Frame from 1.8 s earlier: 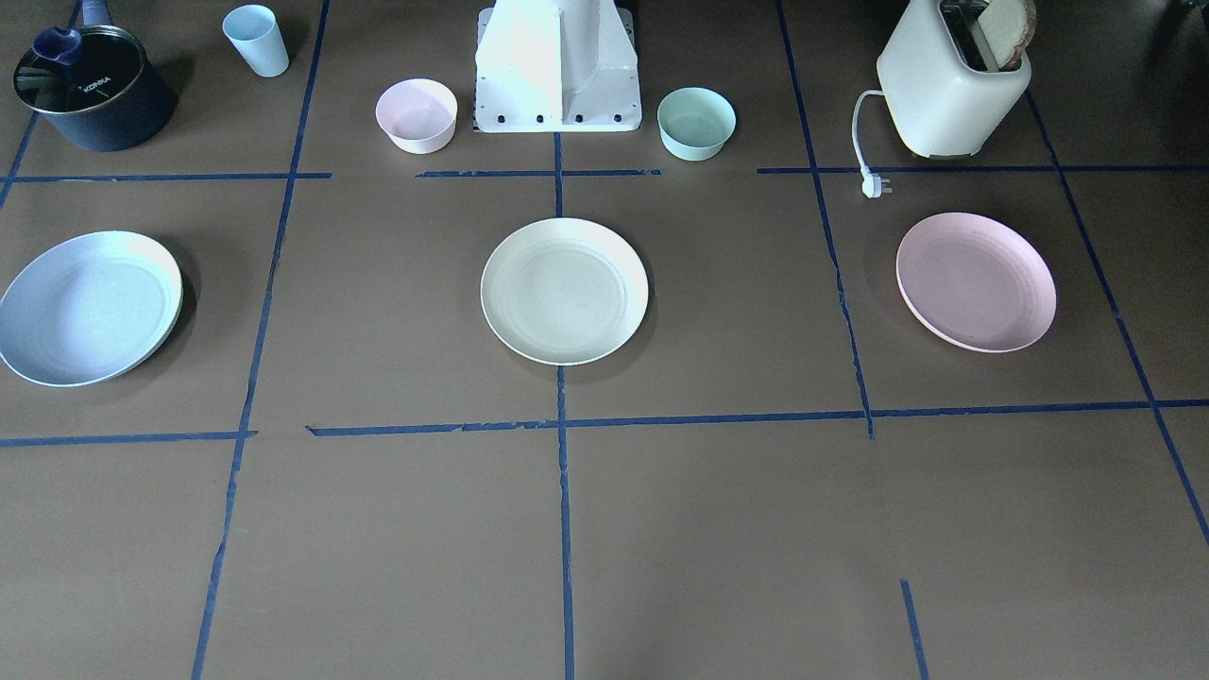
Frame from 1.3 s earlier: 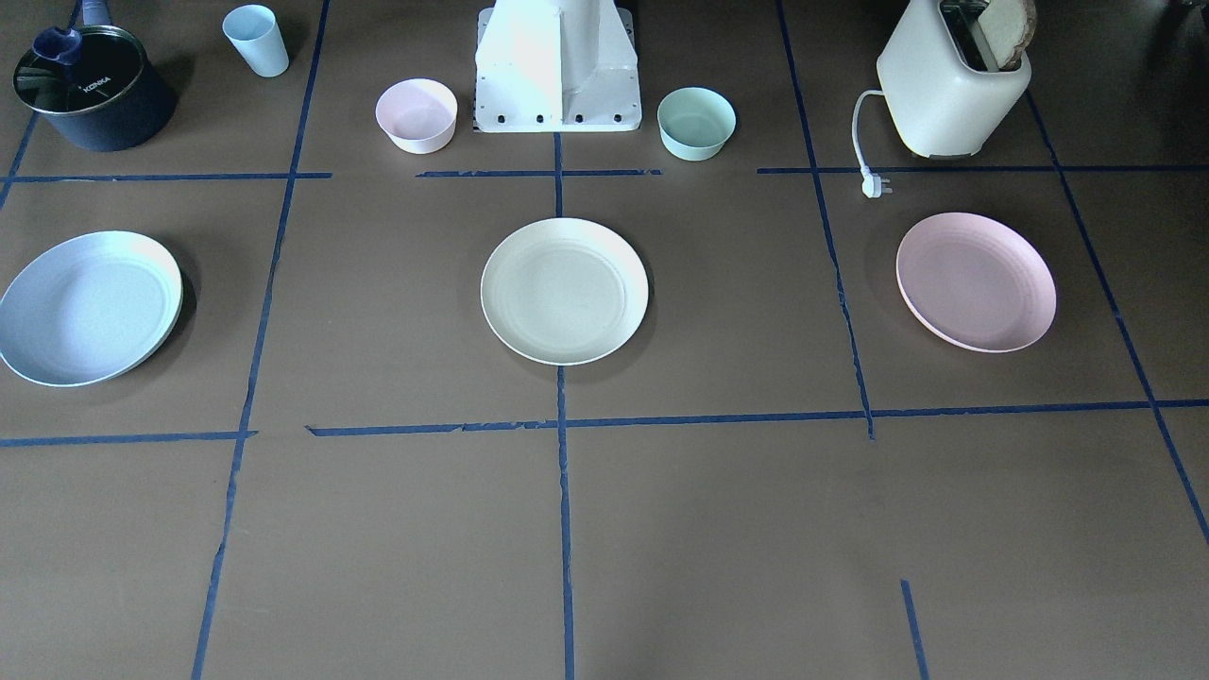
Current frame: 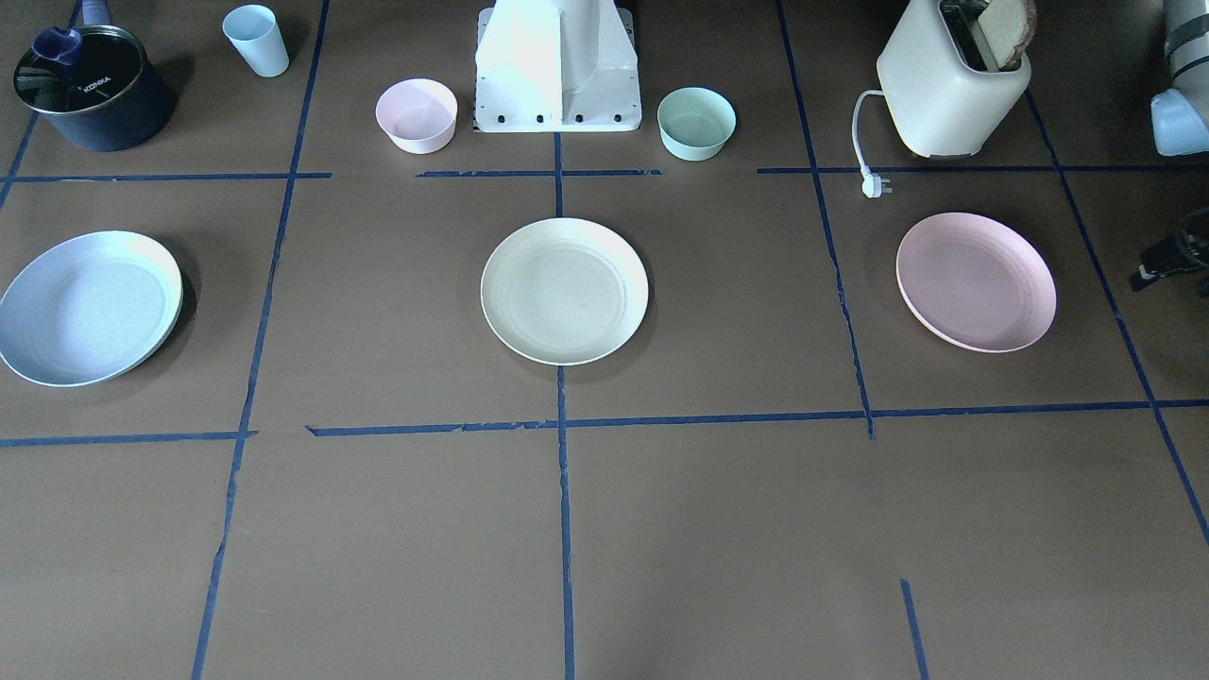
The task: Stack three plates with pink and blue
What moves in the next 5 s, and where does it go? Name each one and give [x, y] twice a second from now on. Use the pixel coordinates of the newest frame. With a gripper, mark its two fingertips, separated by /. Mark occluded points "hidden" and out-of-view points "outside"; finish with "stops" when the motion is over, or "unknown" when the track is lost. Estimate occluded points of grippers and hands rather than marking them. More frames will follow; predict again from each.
pink plate: [975, 281] [975, 281] [954, 289] [931, 298] [848, 296] [663, 274] [556, 269] [563, 289] stops
light blue plate: [89, 308] [89, 308] [89, 308] [89, 308] [89, 308] [89, 308] [89, 308] [89, 308] [89, 308] [89, 308] [115, 310]
robot's left gripper: [1196, 292]/[1134, 286] [1093, 301]/[1043, 298] [1057, 299]/[1027, 297] [1022, 298]/[1020, 298] [943, 316]/[941, 315] [707, 294]/[705, 293] [637, 281]/[624, 276] [745, 323]/[688, 304] [790, 330]/[733, 311] stops
robot's right gripper: outside outside outside outside outside outside outside outside outside [12, 306]/outside [19, 315]/outside

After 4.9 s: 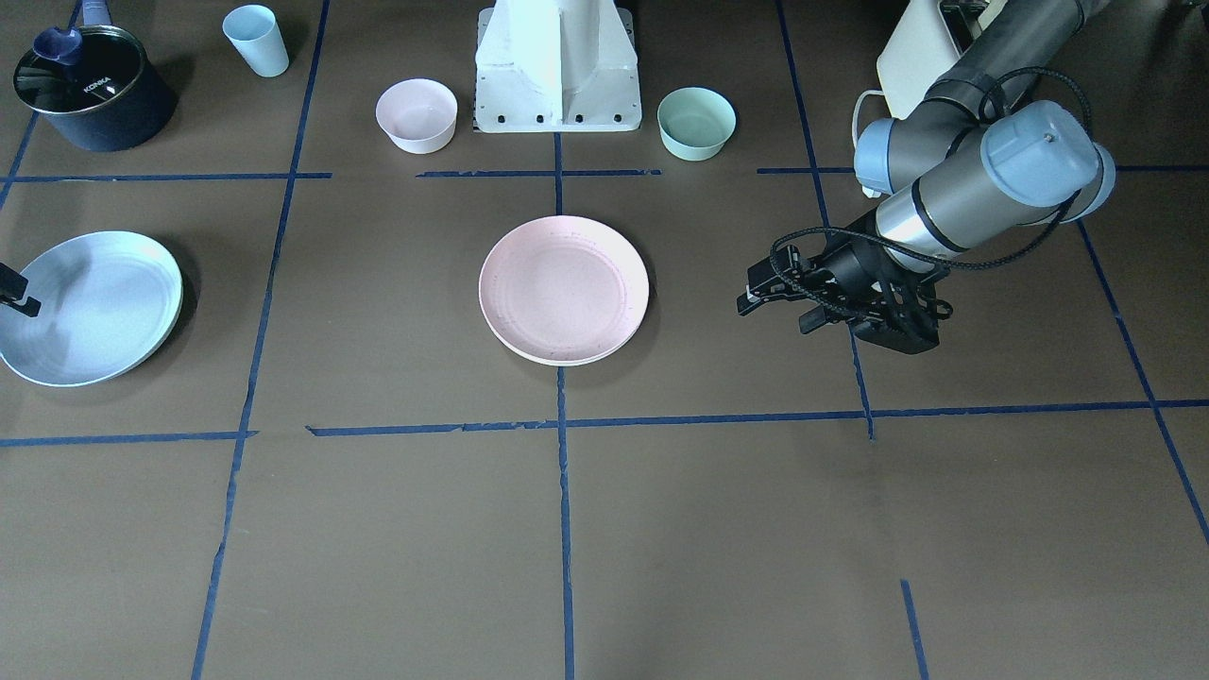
light blue plate: [89, 308] [210, 319] [331, 330] [426, 327] [493, 307] [561, 288] stops
robot's left gripper: [795, 329]/[738, 312] [796, 329]/[739, 311] [798, 329]/[741, 310] [802, 331]/[744, 311] [802, 329]/[744, 309] [823, 336]/[765, 318] [964, 386]/[903, 367] outside/[1167, 387] outside outside outside
robot's right gripper: [20, 313]/outside [6, 321]/[1, 321] [133, 343]/[130, 344] [413, 311]/[410, 312] [478, 279]/[475, 280] [474, 270]/[437, 276] [258, 314]/[194, 318] outside outside outside outside

